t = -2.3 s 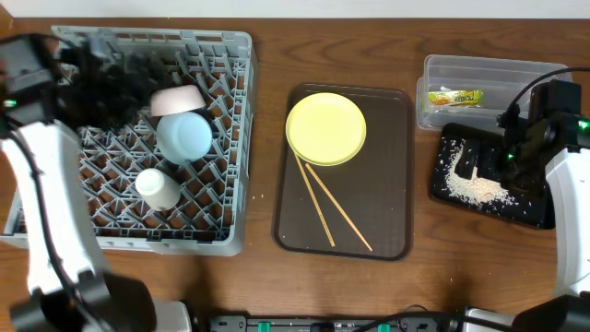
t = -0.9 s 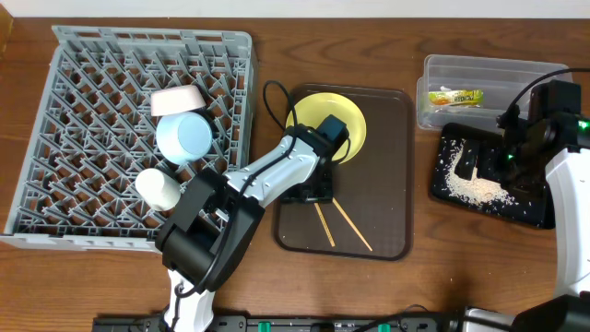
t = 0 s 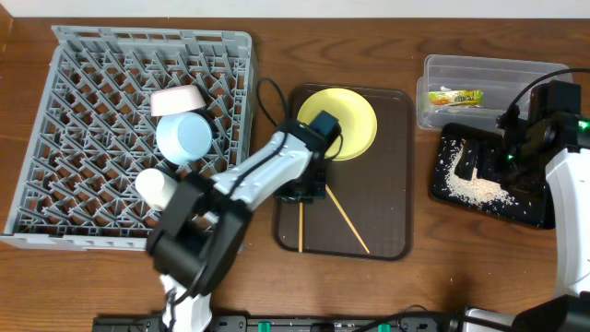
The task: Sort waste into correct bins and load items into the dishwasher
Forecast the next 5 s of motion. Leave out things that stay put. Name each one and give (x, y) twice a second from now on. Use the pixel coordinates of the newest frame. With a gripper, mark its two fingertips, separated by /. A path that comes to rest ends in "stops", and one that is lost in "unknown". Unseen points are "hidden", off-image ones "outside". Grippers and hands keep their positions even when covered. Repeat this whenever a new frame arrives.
wooden chopstick: (301, 197) (258, 152) (225, 151) (226, 164) stops
wooden chopstick: (339, 207) (339, 207) (339, 207) (339, 207) (339, 207) (329, 204) (318, 204) (313, 206) (313, 206) (313, 204) (301, 194)
robot's left gripper: (298, 200)/(300, 200) (234, 143)/(236, 143) (214, 149)/(232, 150) (261, 151)/(297, 153) (316, 191)/(347, 191) (326, 197)/(329, 197) (297, 173)/(299, 173) (239, 140)/(253, 137) (293, 187)/(309, 184) (300, 203)/(312, 201) (304, 199)/(306, 199)

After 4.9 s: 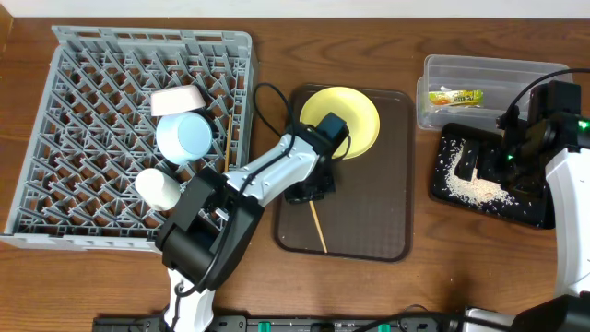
wooden chopstick: (311, 201) (263, 166) (225, 142) (232, 163) (235, 172) hidden hidden hidden hidden (235, 172) hidden
yellow plate: (339, 123) (339, 123) (339, 123) (339, 123) (339, 123) (339, 123) (339, 123) (323, 128) (307, 124) (304, 124) (303, 122)
robot's left gripper: (307, 199)/(309, 198) (263, 137)/(265, 138) (220, 135)/(223, 135) (224, 125)/(247, 130) (329, 84)/(361, 106) (342, 135)/(367, 157) (349, 154)/(358, 163) (343, 156)/(344, 157) (329, 125)/(331, 127) (314, 138)/(330, 155) (315, 150)/(325, 163)

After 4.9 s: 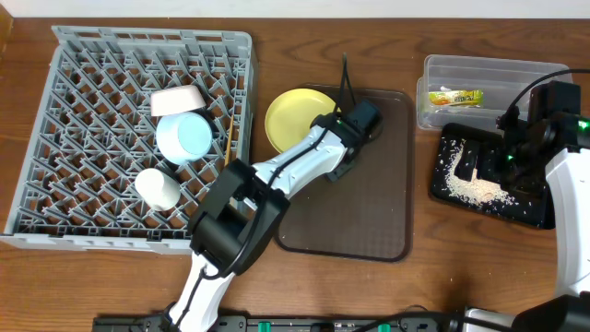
yellow plate: (304, 124) (294, 114) (281, 104) (258, 86) (246, 97) (237, 100) stops
robot's left gripper: (314, 149)/(326, 164) (307, 145)/(307, 146) (311, 129)/(312, 130) (286, 104)/(287, 105) (269, 90)/(271, 90) (216, 88)/(246, 83) (163, 142)/(207, 135) (152, 187)/(203, 185) (142, 216)/(197, 217) stops
robot's right gripper: (457, 172)/(504, 187) (457, 172)/(504, 187) (457, 172)/(504, 187) (457, 173)/(504, 187) (457, 173)/(504, 187) (457, 172)/(504, 187) (429, 133)/(475, 136) (440, 164)/(490, 164) (448, 229)/(502, 230) (449, 217)/(506, 213) (426, 192)/(481, 180)

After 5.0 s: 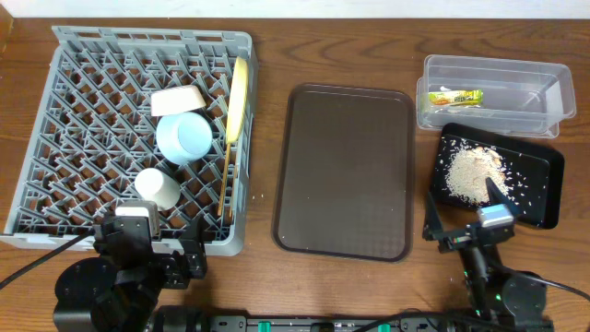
robot's left gripper: (142, 217)/(198, 217) (142, 217)/(198, 217) (142, 217)/(198, 217) (142, 217)/(198, 217) (142, 217)/(198, 217) (142, 217)/(198, 217) (141, 200)/(196, 199) (155, 182)/(204, 181) (161, 190)/(207, 188) stops
robot's right gripper: (428, 193)/(483, 181) (412, 199)/(462, 184) stops

